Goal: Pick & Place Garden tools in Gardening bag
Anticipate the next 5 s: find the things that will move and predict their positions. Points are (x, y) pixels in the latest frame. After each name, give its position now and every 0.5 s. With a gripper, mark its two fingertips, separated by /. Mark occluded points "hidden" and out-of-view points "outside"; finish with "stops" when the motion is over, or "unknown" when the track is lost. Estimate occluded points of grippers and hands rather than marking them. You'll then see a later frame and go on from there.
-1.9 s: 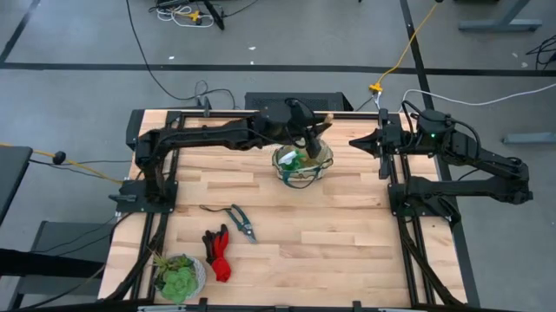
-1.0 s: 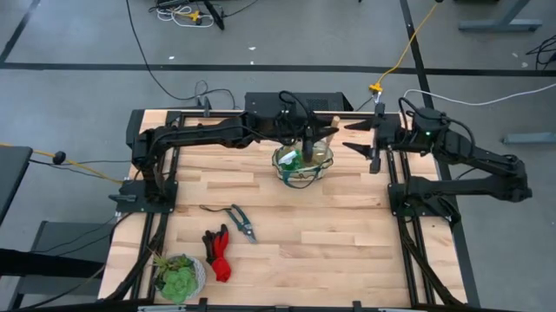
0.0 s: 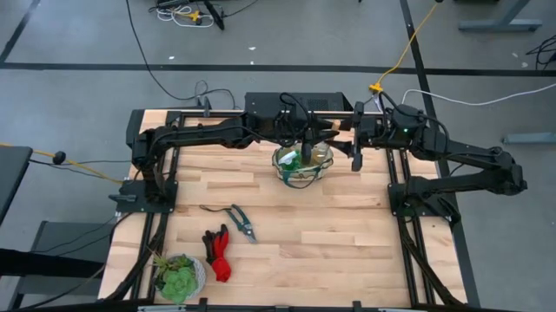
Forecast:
wooden-handled garden trowel: (330, 141) (330, 141) (329, 142) (329, 143) (326, 143) (328, 144) (324, 145) (321, 147) (320, 151) (320, 153) (320, 155)
robot's left gripper: (337, 126)/(338, 131) (337, 127)/(338, 132) (336, 127)/(337, 133) (326, 114)/(329, 131) (315, 110)/(319, 128) (311, 109)/(315, 127) stops
robot's right gripper: (324, 141)/(325, 127) (324, 137)/(325, 131) (325, 137)/(325, 133) (325, 136)/(325, 132) (321, 135)/(322, 131) (325, 133)/(326, 130) (323, 134)/(324, 131) (316, 140)/(317, 137) (315, 142)/(316, 139) (314, 147)/(317, 136) (314, 144)/(318, 131)

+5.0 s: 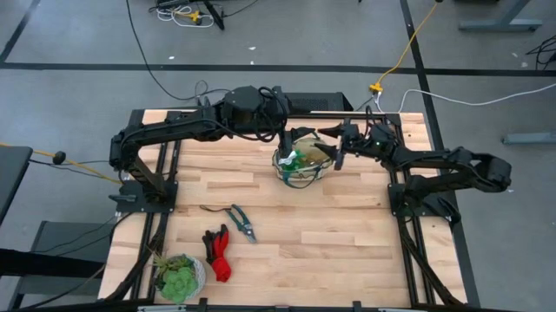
robot's left gripper: (310, 110)/(314, 129) (302, 111)/(307, 129) (278, 119)/(282, 135) (265, 146)/(266, 162) (263, 163)/(262, 177) (253, 186)/(250, 199) (247, 202)/(240, 212) (244, 205)/(236, 214) stops
robot's right gripper: (314, 144)/(318, 131) (316, 145)/(318, 134) (316, 150)/(317, 140) (316, 152)/(317, 142) (323, 159)/(322, 147) (325, 167)/(322, 155) stops

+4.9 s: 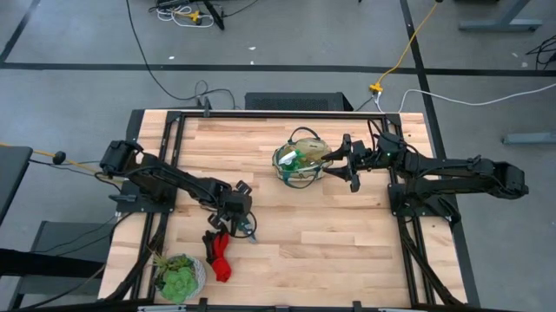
green pruning shears: (242, 223) (242, 223) (243, 223) (244, 222) (248, 222) (257, 222) (267, 217) (282, 195) (291, 170) (293, 160) (293, 159)
robot's left gripper: (242, 205)/(236, 212) (241, 206)/(238, 209) (241, 206)/(238, 208) (241, 206)/(239, 208) (244, 204)/(242, 207) (249, 205)/(247, 209) (256, 205)/(254, 208) (273, 179)/(271, 183) (286, 157)/(285, 161) (291, 149)/(290, 153) (290, 148)/(288, 152)
robot's right gripper: (323, 169)/(321, 158) (323, 170)/(321, 159) (323, 170)/(321, 159) (323, 170)/(321, 159) (323, 170)/(321, 159) (323, 170)/(321, 159) (323, 170)/(321, 159) (323, 170)/(321, 159) (323, 162)/(322, 150) (323, 155)/(323, 142) (325, 154)/(324, 140)

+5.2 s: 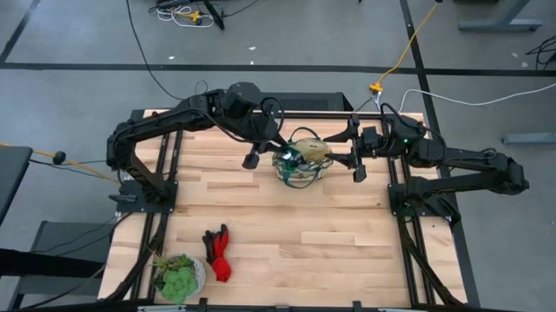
robot's left gripper: (289, 148)/(287, 152) (291, 155)/(289, 158) (291, 154)/(289, 158) (292, 154)/(290, 158) (291, 154)/(289, 158) (291, 154)/(289, 158) (290, 154)/(288, 158) (288, 143)/(286, 147) (286, 137)/(284, 140) (294, 139)/(292, 141) (295, 139)/(293, 142)
robot's right gripper: (325, 154)/(323, 140) (320, 152)/(319, 137) (315, 155)/(314, 132) (307, 159)/(306, 135) (292, 163)/(290, 138) (293, 173)/(290, 148) (294, 166)/(293, 142) (317, 156)/(318, 131) (318, 149)/(318, 129) (311, 150)/(314, 135) (298, 159)/(302, 147)

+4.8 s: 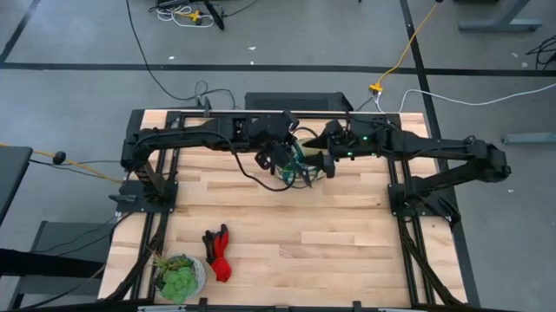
robot's left gripper: (296, 138)/(294, 141) (296, 140)/(294, 142) (297, 143)/(295, 146) (297, 143)/(295, 146) (297, 143)/(294, 146) (297, 143)/(294, 147) (297, 142)/(294, 146) (298, 131)/(291, 140) (294, 127)/(286, 136) (286, 114)/(280, 124) (276, 108)/(273, 121)
robot's right gripper: (301, 158)/(304, 145) (298, 160)/(300, 150) (297, 157)/(299, 150) (293, 159)/(295, 153) (294, 158)/(295, 155) (295, 158)/(295, 155) (295, 157)/(295, 155) (294, 158)/(295, 156) (294, 156)/(295, 153) stops

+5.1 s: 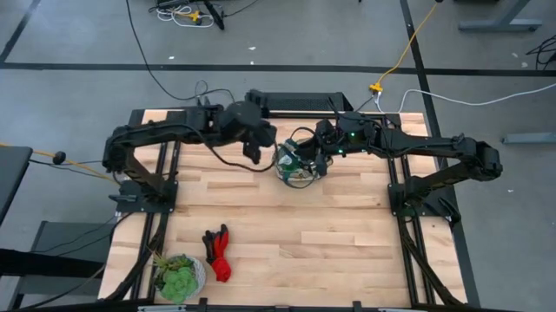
green pruning shears: (298, 159) (297, 148) (308, 134) (313, 136) (315, 138) (315, 139) (313, 141) (311, 143) (310, 145) (309, 151) (308, 157)
robot's left gripper: (276, 113)/(274, 126) (274, 126)/(274, 134) (273, 129)/(273, 130) (273, 129)/(273, 130) (262, 127)/(262, 127) (241, 126)/(241, 126) (246, 134)/(246, 134) (256, 138)/(256, 138) stops
robot's right gripper: (295, 152)/(295, 149) (296, 142)/(297, 139) (307, 130)/(308, 127) (316, 132)/(317, 129) (318, 134)/(319, 131) (317, 136)/(319, 133) (315, 138)/(317, 135) (312, 140)/(313, 137) (310, 139)/(312, 136) (311, 138)/(313, 134) (310, 138)/(317, 128)

